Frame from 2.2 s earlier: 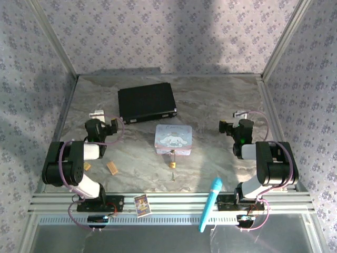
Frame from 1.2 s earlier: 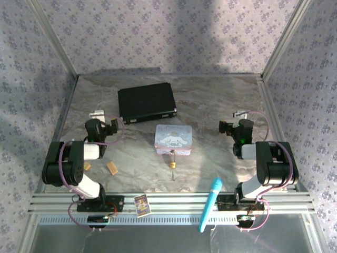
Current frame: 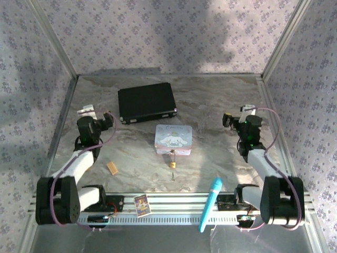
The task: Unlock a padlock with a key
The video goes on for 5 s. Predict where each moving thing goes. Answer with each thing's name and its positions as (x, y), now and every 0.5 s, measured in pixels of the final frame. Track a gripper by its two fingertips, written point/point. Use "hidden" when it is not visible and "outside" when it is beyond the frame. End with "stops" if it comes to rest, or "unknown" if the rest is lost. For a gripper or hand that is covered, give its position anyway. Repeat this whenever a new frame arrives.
small silver key: (173, 177) hidden hidden hidden hidden hidden hidden (173, 159) (168, 155) (167, 153) (170, 150)
robot's left gripper: (81, 119)/(100, 112) (104, 128)/(119, 120) (133, 143)/(148, 139) (138, 150)/(154, 145) (137, 149)/(152, 144) (136, 150)/(152, 145) (149, 147)/(160, 145) (152, 153)/(157, 146) (159, 146)/(161, 141) (161, 144)/(161, 144) (167, 140)/(167, 140)
robot's right gripper: (229, 113)/(248, 115) (208, 128)/(223, 127) (183, 163)/(192, 159) (167, 177)/(174, 173) (170, 178)/(176, 175) (171, 177)/(172, 177) (177, 168)/(177, 168) (175, 155)/(175, 155) (171, 153)/(171, 152) (169, 152)/(169, 152) (172, 148)/(178, 146)

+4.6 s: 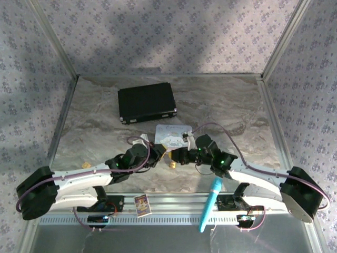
small silver key: (166, 153) (172, 149) (173, 148) (173, 148) (173, 148) (175, 147) (188, 147) (190, 151) (188, 156) (188, 160) (190, 160)
robot's left gripper: (162, 143)/(162, 143) (168, 138)/(168, 138) (170, 136)/(170, 136) (171, 136)/(171, 136) (170, 137)/(170, 137) (151, 141)/(162, 134) (148, 143)/(166, 142) (142, 141)/(159, 140) (155, 142)/(166, 142) (164, 149)/(173, 151) (164, 151)/(172, 152)
robot's right gripper: (169, 152)/(170, 152) (174, 147)/(178, 146) (175, 147)/(176, 147) (176, 145)/(176, 145) (175, 146)/(175, 146) (178, 146)/(178, 146) (189, 146)/(189, 146) (192, 142)/(192, 142) (190, 149)/(190, 149) (190, 159)/(190, 159) (192, 160)/(192, 160)

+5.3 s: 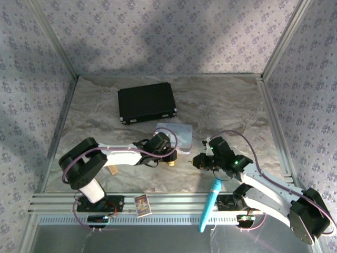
small silver key: (191, 161) (189, 162) (185, 162) (182, 162) (184, 161) (184, 159) (183, 158) (181, 155) (180, 152) (181, 152) (185, 153)
brass padlock: (172, 161) (174, 161) (175, 160) (177, 158) (178, 155) (178, 154) (178, 154) (177, 152) (176, 150) (178, 149) (181, 149)
pastel cartoon tin box: (174, 138) (174, 139) (174, 139) (174, 138) (173, 136) (173, 135) (172, 134) (170, 133) (170, 132) (172, 130) (173, 130)
robot's left gripper: (165, 151)/(172, 151) (172, 155)/(176, 155) (172, 153)/(174, 153) (174, 151)/(175, 150) (176, 147)/(176, 146) (175, 148)/(176, 146) (175, 147)/(176, 146) (173, 145)/(174, 144) (176, 146)/(177, 144) (176, 145)/(178, 143) (179, 146)/(181, 144)
robot's right gripper: (193, 161)/(193, 161) (191, 161)/(191, 161) (187, 164)/(187, 164) (184, 161)/(184, 161) (188, 159)/(188, 159) (186, 159)/(186, 159) (185, 158)/(185, 158) (183, 155)/(183, 155) (181, 151)/(181, 151) (184, 150)/(184, 150) (187, 152)/(187, 152)

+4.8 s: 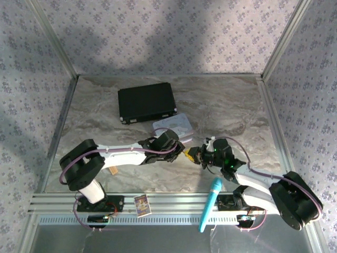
small silver key: (184, 152) (186, 153) (186, 151) (186, 151) (186, 150) (186, 149) (187, 148) (187, 147) (187, 146) (187, 147) (193, 151)
brass padlock: (180, 149) (183, 150) (182, 148) (183, 147) (183, 147) (183, 146) (183, 146) (183, 145) (183, 145) (184, 145) (187, 147)
pastel cartoon tin box: (173, 130) (173, 130) (171, 128) (171, 127) (171, 126) (171, 125) (170, 125) (170, 124) (170, 124) (171, 125) (175, 128)
robot's left gripper: (178, 146)/(180, 144) (181, 147)/(183, 145) (180, 145)/(182, 144) (181, 144)/(182, 143) (181, 143)/(182, 142) (181, 142)/(183, 141) (182, 140)/(183, 139) (182, 140)/(183, 139) (180, 140)/(181, 139) (180, 141)/(181, 139) (186, 147)/(189, 144)
robot's right gripper: (186, 151)/(186, 151) (189, 152)/(189, 153) (188, 151)/(188, 151) (188, 150)/(188, 150) (188, 149)/(188, 149) (188, 147)/(188, 147) (189, 144)/(189, 144) (189, 144)/(189, 145) (188, 143)/(188, 143) (187, 144)/(187, 144) (197, 150)/(197, 150)

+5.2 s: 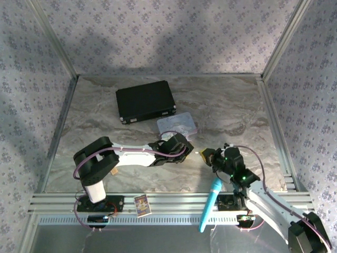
small silver key: (197, 153) (192, 148) (189, 148) (186, 143) (181, 134) (176, 133) (176, 135) (177, 135) (184, 139) (199, 145) (209, 149)
robot's left gripper: (185, 148)/(189, 144) (182, 150)/(187, 144) (184, 144)/(185, 142) (181, 140)/(181, 140) (177, 129)/(177, 129) (177, 122)/(177, 122) (179, 119)/(179, 119) (178, 119)/(178, 119) (163, 128)/(178, 124) (169, 143)/(184, 139) (174, 140)/(188, 136)
robot's right gripper: (201, 151)/(201, 151) (194, 149)/(194, 149) (190, 148)/(190, 148) (187, 144)/(192, 152) (182, 129)/(185, 130) (179, 133)/(180, 132) (178, 133)/(179, 132) (179, 132)/(179, 132) (186, 138)/(187, 139) (205, 145)/(205, 145) (211, 147)/(211, 147)

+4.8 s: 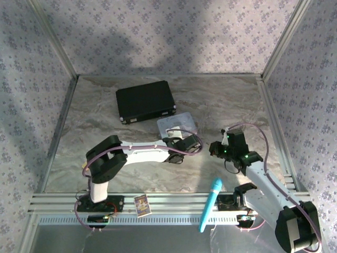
small silver key: (209, 149) (209, 150) (206, 152) (202, 152) (202, 154) (197, 157) (192, 157) (190, 156) (190, 156) stops
robot's left gripper: (172, 143)/(186, 139) (174, 141)/(187, 137) (171, 144)/(180, 142) (171, 144)/(180, 142) (173, 144)/(181, 143) (175, 145)/(180, 145) (176, 147)/(180, 146) (178, 147)/(182, 145) (179, 147)/(183, 144) stops
robot's right gripper: (210, 146)/(211, 146) (211, 146)/(212, 146) (210, 149)/(210, 149) (206, 153)/(206, 153) (204, 155)/(204, 155) (201, 157)/(201, 157) (193, 158)/(193, 158) (193, 158)/(193, 158) (192, 158)/(192, 158) (191, 157)/(191, 157) (191, 155)/(191, 155)

